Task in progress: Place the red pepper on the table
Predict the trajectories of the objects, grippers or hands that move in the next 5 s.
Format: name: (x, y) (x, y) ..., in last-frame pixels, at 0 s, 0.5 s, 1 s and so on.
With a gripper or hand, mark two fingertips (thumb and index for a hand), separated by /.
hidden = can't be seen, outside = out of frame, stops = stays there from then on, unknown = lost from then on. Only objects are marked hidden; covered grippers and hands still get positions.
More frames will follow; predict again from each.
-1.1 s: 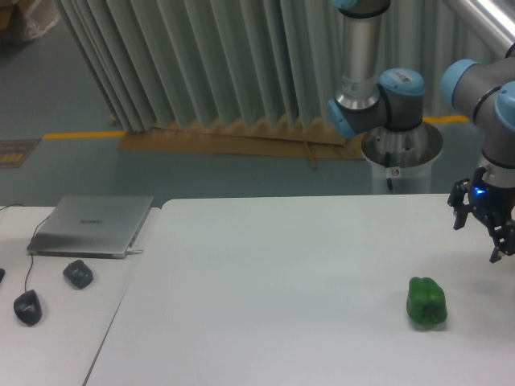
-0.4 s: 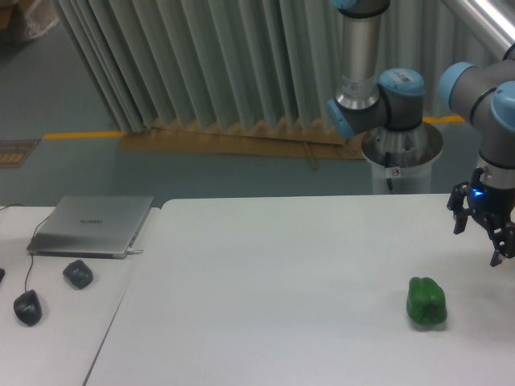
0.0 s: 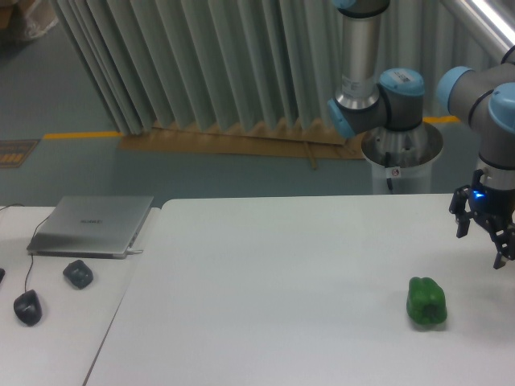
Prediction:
black robot gripper: (460, 236)/(497, 267) (497, 233)/(513, 264) outside outside outside outside outside outside outside outside outside

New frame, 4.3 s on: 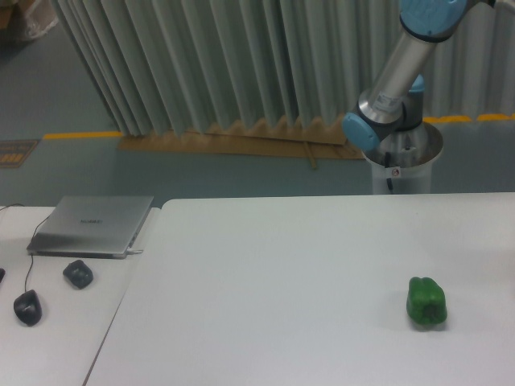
red pepper: hidden hidden hidden hidden (507, 253) (503, 274) (509, 288) (510, 301) (507, 301) (506, 306) (505, 316)
black robot gripper: outside outside outside outside (493, 248)/(513, 266) (487, 269)/(513, 288) (493, 284)/(513, 302) (495, 297)/(513, 314) (493, 297)/(513, 314) (489, 294)/(513, 310) (484, 286)/(513, 302)
human hand: outside outside outside outside outside outside (10, 324)/(18, 307) (12, 314)/(19, 290) (12, 314)/(20, 290) (12, 314)/(20, 291) (13, 312)/(17, 294)

